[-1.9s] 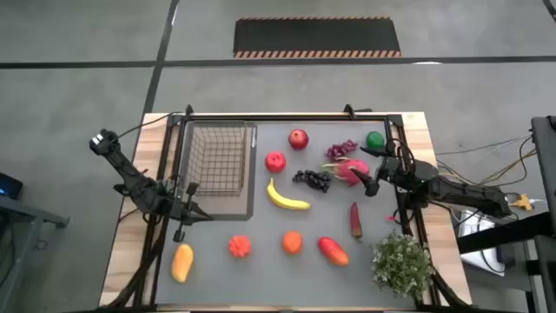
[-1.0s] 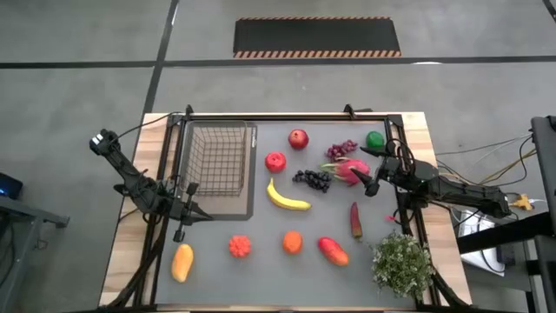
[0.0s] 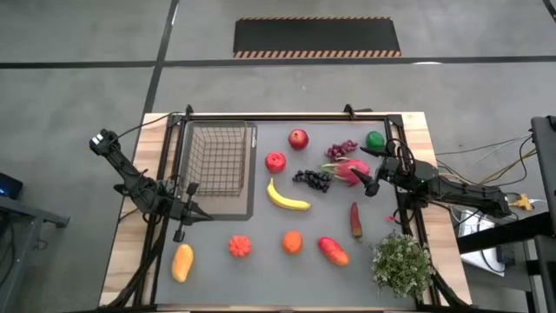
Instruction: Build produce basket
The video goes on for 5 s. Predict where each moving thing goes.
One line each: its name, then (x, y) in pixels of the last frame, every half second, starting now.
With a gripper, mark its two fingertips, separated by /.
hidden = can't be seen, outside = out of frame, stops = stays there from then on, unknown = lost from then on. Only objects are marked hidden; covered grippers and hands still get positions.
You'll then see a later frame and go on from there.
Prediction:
robot's left gripper: (213, 220)/(213, 220) (205, 214)/(205, 214) (182, 188)/(182, 188) (183, 181)/(183, 181) (184, 175)/(184, 175) (184, 175)/(184, 175) (184, 175)/(184, 175) (186, 173)/(186, 173) (183, 169)/(183, 169) stops
robot's right gripper: (349, 171)/(357, 152) (350, 168)/(356, 154) (351, 166)/(356, 154) (351, 166)/(356, 154) (351, 165)/(357, 153) (350, 162)/(354, 150) (341, 161)/(346, 147) (326, 161)/(333, 147) (322, 178)/(329, 163) (311, 185)/(316, 169) (306, 186)/(310, 171)

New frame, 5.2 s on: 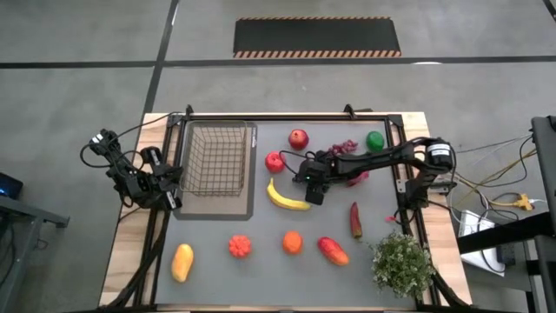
black grape bunch: (313, 180) (312, 180) (311, 179) (303, 169) (277, 150) (257, 142) (238, 134) (237, 134) (235, 135) (222, 149) (223, 150)
robot's left gripper: (183, 169)/(183, 169) (183, 170)/(183, 170) (183, 170)/(183, 170) (172, 164)/(172, 164) stops
robot's right gripper: (306, 186)/(310, 173) (307, 181)/(308, 178) (308, 178)/(308, 178) (300, 160)/(300, 160) (279, 138)/(280, 138) (268, 127)/(268, 126) (243, 121)/(243, 120) (238, 119)/(238, 119) (240, 124)/(242, 122) (239, 126)/(244, 121) (251, 149)/(253, 142)

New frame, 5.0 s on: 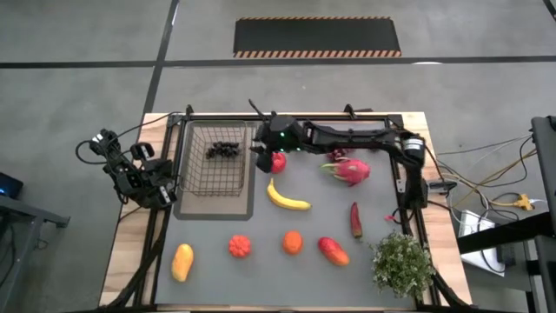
robot's left gripper: (172, 163)/(172, 163) (178, 170)/(178, 170) (193, 190)/(193, 190) (210, 194)/(210, 194) (238, 186)/(238, 186) (261, 209)/(261, 209) (255, 242)/(255, 242) (244, 246)/(245, 256) (242, 238)/(246, 262) stops
robot's right gripper: (251, 149)/(253, 142) (273, 179)/(273, 173) (290, 176)/(290, 172) (311, 173)/(311, 170) (324, 170)/(324, 167) (322, 172)/(322, 169) stops

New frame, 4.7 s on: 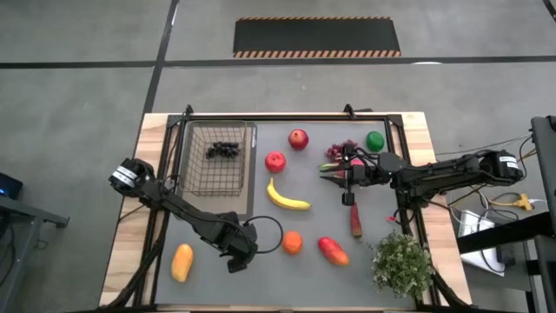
small orange pumpkin: hidden hidden (247, 231) (233, 184) (225, 157) stops
robot's left gripper: (241, 238)/(245, 261) (242, 241)/(245, 258) (247, 220)/(248, 238) (226, 161)/(231, 178) (222, 148)/(227, 163) (226, 154)/(231, 168) (230, 153)/(235, 168) (227, 153)/(232, 170) (226, 152)/(230, 169) (224, 146)/(231, 163) (228, 152)/(234, 169)

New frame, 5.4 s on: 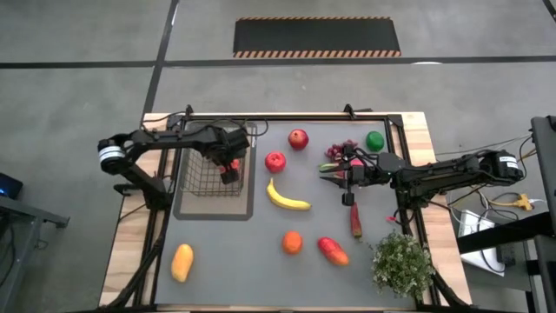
yellow mango: (182, 263) (182, 263) (182, 263) (182, 263) (182, 263) (182, 263) (182, 263) (182, 264) (189, 262) (197, 258) (206, 224)
robot's left gripper: (229, 155)/(234, 172) (230, 153)/(235, 171) (228, 147)/(234, 166) (225, 188)/(236, 205) (189, 236)/(207, 252) (180, 240)/(198, 254) (177, 254)/(196, 266) (177, 261)/(196, 273) (180, 263)/(192, 271) (192, 257)/(201, 265) (221, 233)/(229, 243)

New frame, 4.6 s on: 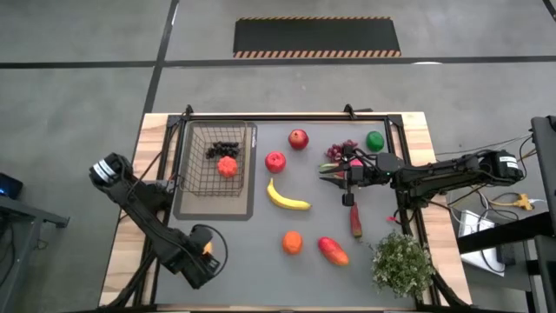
yellow mango: (199, 257) (208, 216) (216, 175) (211, 138) (199, 133) (204, 135) (203, 134) (203, 137) stops
robot's left gripper: (197, 255)/(206, 263) (224, 227)/(231, 237) (224, 171)/(234, 179) (206, 135)/(218, 140) (194, 131)/(206, 133) (201, 132)/(213, 133) (201, 132)/(212, 132) (199, 131)/(213, 131) (201, 127)/(216, 128) (223, 139)/(232, 145) (223, 145)/(223, 145)

